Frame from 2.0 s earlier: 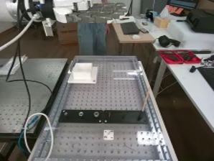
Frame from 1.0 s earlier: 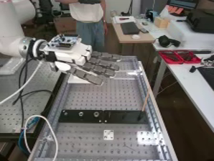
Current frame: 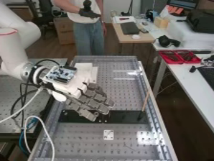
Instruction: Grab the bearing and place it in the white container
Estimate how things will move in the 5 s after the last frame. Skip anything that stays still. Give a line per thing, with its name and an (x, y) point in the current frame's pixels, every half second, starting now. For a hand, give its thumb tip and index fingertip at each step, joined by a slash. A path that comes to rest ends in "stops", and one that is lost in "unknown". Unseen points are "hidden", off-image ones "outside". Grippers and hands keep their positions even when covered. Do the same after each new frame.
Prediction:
five-fingered robot hand: (97, 88)/(106, 98) (94, 101)/(103, 103) (93, 106)/(102, 107) (93, 111)/(101, 111) (93, 112)/(101, 112) (93, 113)/(101, 113) stops
human hand, gloved on the left: (95, 14)/(101, 16) (96, 18)/(102, 20) (96, 20)/(102, 22) (96, 21)/(102, 23) (96, 22)/(102, 24) stops

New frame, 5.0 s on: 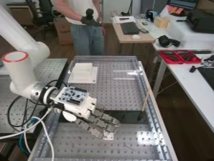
five-fingered robot hand: (94, 114)/(100, 113) (95, 109)/(101, 108) (91, 90)/(97, 90) (87, 72)/(92, 72) (83, 61)/(88, 60) (81, 60)/(86, 60) (79, 63)/(84, 64) (78, 66)/(84, 66) (79, 68)/(87, 69) (80, 60)/(92, 61) (80, 31)/(95, 30)
human hand, gloved on the left: (97, 23)/(102, 25) (97, 16)/(101, 18) (94, 12)/(98, 13) (91, 7)/(95, 8) (89, 5)/(93, 6) (87, 8)/(91, 9) (86, 8)/(90, 10) (86, 9)/(90, 11) (86, 8)/(91, 10) (87, 2)/(92, 4) outside
human hand, bare on the right: (102, 32)/(103, 36) (102, 32)/(103, 36) (101, 31)/(102, 35) (101, 29)/(101, 33) (100, 28)/(100, 32) (100, 28)/(100, 32) (100, 28)/(100, 32) (100, 28)/(100, 32) (102, 28)/(104, 31) (113, 26)/(117, 28) (119, 28)/(125, 29)

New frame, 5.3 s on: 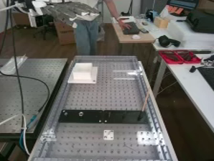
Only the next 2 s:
five-fingered robot hand: (80, 14)/(97, 12) (88, 13)/(107, 12) (90, 14)/(109, 14) (90, 15)/(110, 15) (91, 15)/(111, 16)

